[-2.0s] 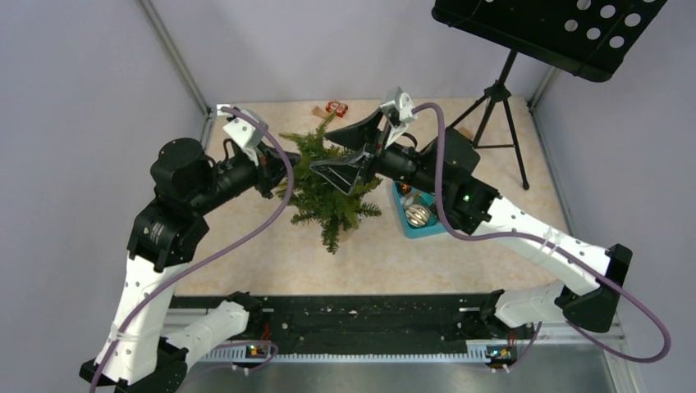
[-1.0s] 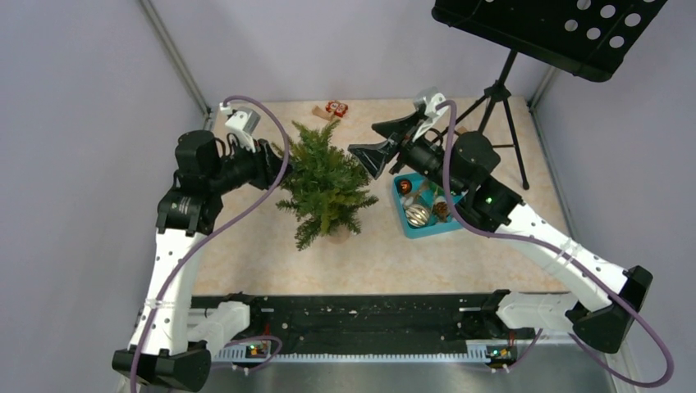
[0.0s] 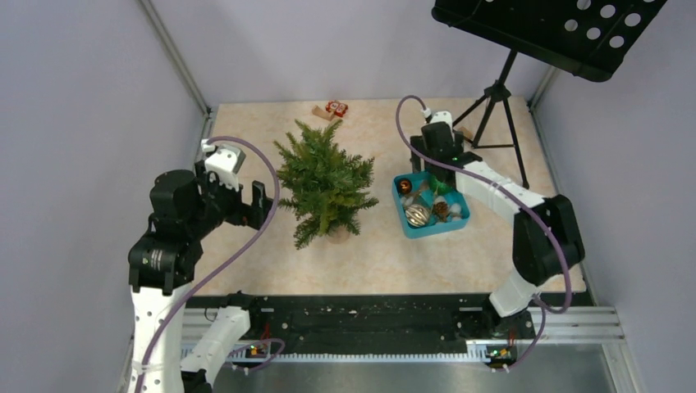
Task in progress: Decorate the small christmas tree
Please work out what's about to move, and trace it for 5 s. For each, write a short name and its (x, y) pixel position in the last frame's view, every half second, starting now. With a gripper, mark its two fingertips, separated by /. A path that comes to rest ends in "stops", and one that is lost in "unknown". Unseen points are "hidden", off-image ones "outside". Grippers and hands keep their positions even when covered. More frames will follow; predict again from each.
green glitter bauble: (440, 181) (440, 181) (440, 181) (440, 181) (440, 181) hidden hidden hidden (427, 136) (392, 98) (370, 87)
robot's left gripper: (238, 185)/(273, 198) (239, 195)/(273, 208) (239, 195)/(273, 208) (236, 194)/(271, 207) (237, 195)/(271, 208) (239, 195)/(272, 209) (239, 195)/(273, 209) (241, 195)/(274, 209) (241, 195)/(274, 210) (242, 177)/(275, 197) (261, 150)/(290, 168)
robot's right gripper: (422, 162)/(450, 159) (432, 172)/(454, 169) (431, 173)/(453, 171) (426, 176)/(449, 173) (429, 176)/(453, 173) (429, 177)/(452, 174) (430, 178)/(450, 175) (432, 159)/(454, 158) (421, 135)/(445, 132) (387, 101)/(409, 88) (347, 100)/(365, 82)

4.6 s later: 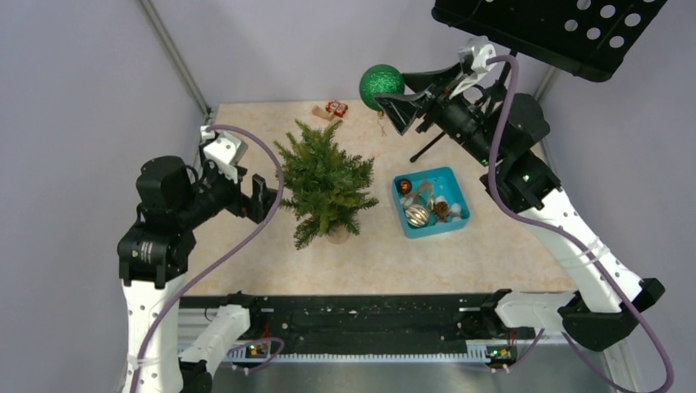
green glitter bauble: (382, 87) (366, 87) (351, 88) (335, 88) (337, 90) (334, 91) (332, 86) (336, 92) (338, 96) stops
robot's left gripper: (248, 169)/(280, 189) (266, 140)/(294, 160) (292, 125)/(315, 147) (292, 125)/(315, 147) (290, 124)/(314, 147) (290, 124)/(314, 147) (291, 126)/(314, 148) (291, 127)/(315, 150) (303, 129)/(325, 152) (317, 116)/(332, 136) (331, 124)/(336, 133)
robot's right gripper: (377, 94)/(397, 78) (341, 100)/(358, 82) (333, 92)/(352, 75) (330, 94)/(348, 77) (333, 96)/(351, 78) (330, 98)/(349, 80) (327, 90)/(347, 75) (330, 96)/(351, 86) (332, 98)/(352, 89) stops

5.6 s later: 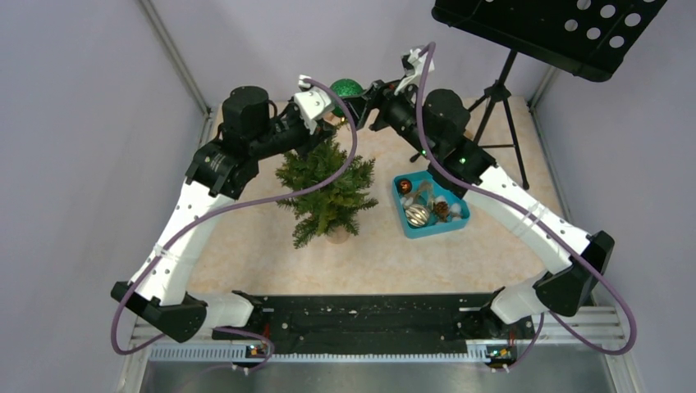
green glitter bauble: (346, 98) (355, 134) (364, 142) (363, 141) (363, 142) (363, 142) (363, 142) (364, 141) (365, 142) (365, 143) (361, 148)
robot's right gripper: (340, 99)/(360, 93) (340, 101)/(367, 93) (357, 109)/(374, 100) (362, 139)/(371, 128) (358, 129)/(362, 121) (354, 130)/(356, 125) (354, 129)/(354, 129) (350, 135)/(357, 123) (355, 137)/(371, 108) stops

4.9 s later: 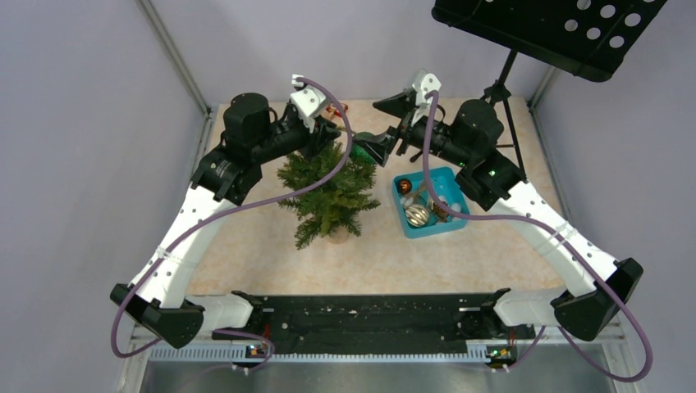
gold star tree topper: (427, 202) (427, 202) (427, 202) (427, 202) (427, 202) (427, 202) (427, 202) (427, 201) (424, 188) (421, 150) (390, 109)
robot's left gripper: (337, 126)/(341, 132) (336, 125)/(344, 135) (335, 124)/(348, 141) (330, 123)/(348, 147) (327, 115)/(348, 140) (318, 106)/(342, 133) (283, 108)/(316, 135) (252, 131)/(290, 153) (243, 138)/(282, 158) (238, 143)/(277, 163) (248, 150)/(283, 172)
robot's right gripper: (353, 137)/(372, 106) (353, 137)/(372, 106) (353, 137)/(372, 106) (376, 113)/(405, 98) (399, 112)/(429, 108) (412, 154)/(438, 152) (424, 179)/(442, 177) (432, 190)/(438, 190) (436, 179)/(436, 179) (422, 145)/(422, 145) (394, 104)/(394, 104)

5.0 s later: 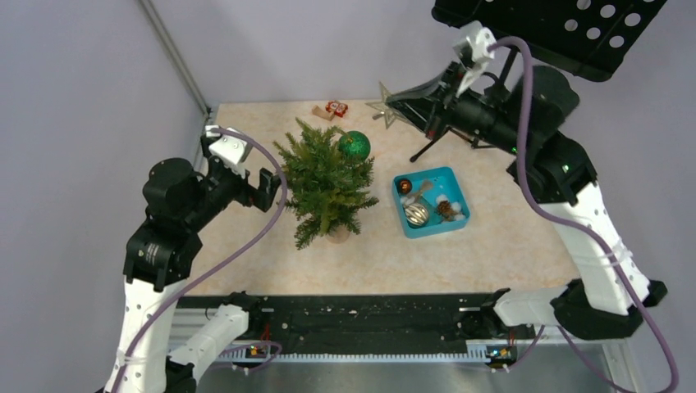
gold star tree topper: (387, 106) (362, 88) (340, 82) (346, 125) (357, 157) (357, 167) (357, 167) (354, 164) (335, 139) (316, 115) (301, 95)
robot's left gripper: (249, 151)/(284, 173) (257, 141)/(290, 161) (289, 133)/(312, 150) (306, 85)/(324, 119) (356, 140)/(361, 165) (351, 159)/(353, 176) (351, 172)/(351, 173) (353, 171)/(353, 171) (332, 132)/(332, 132) (294, 111)/(294, 111) (300, 106)/(300, 106)
robot's right gripper: (388, 99)/(388, 99) (361, 115)/(361, 115) (336, 74)/(336, 74) (343, 127)/(343, 127) (354, 159)/(354, 159) (348, 165)/(348, 165) (349, 165)/(349, 165) (348, 165)/(348, 165) (344, 160)/(353, 120) (343, 152)/(352, 132) (333, 162)/(341, 140)

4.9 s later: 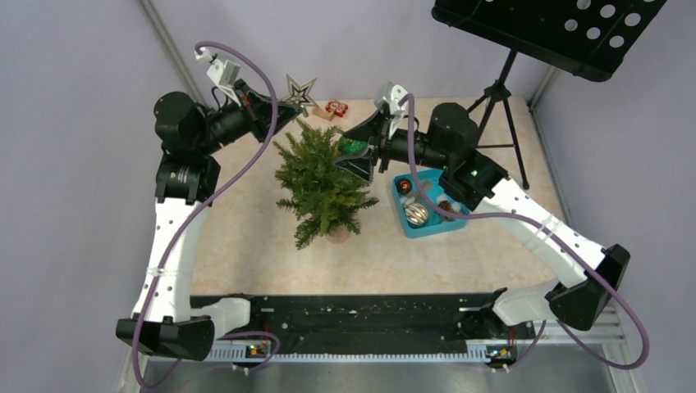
gold star tree topper: (300, 94) (306, 103) (312, 111) (313, 108) (312, 104) (314, 109) (315, 111) stops
robot's left gripper: (300, 105)/(300, 105) (305, 115)/(305, 115) (310, 122)/(310, 122) (309, 120)/(309, 120) (308, 114)/(308, 114) (311, 121)/(311, 121) stops
robot's right gripper: (334, 161)/(342, 138) (333, 168)/(340, 146) (332, 169)/(340, 147) stops

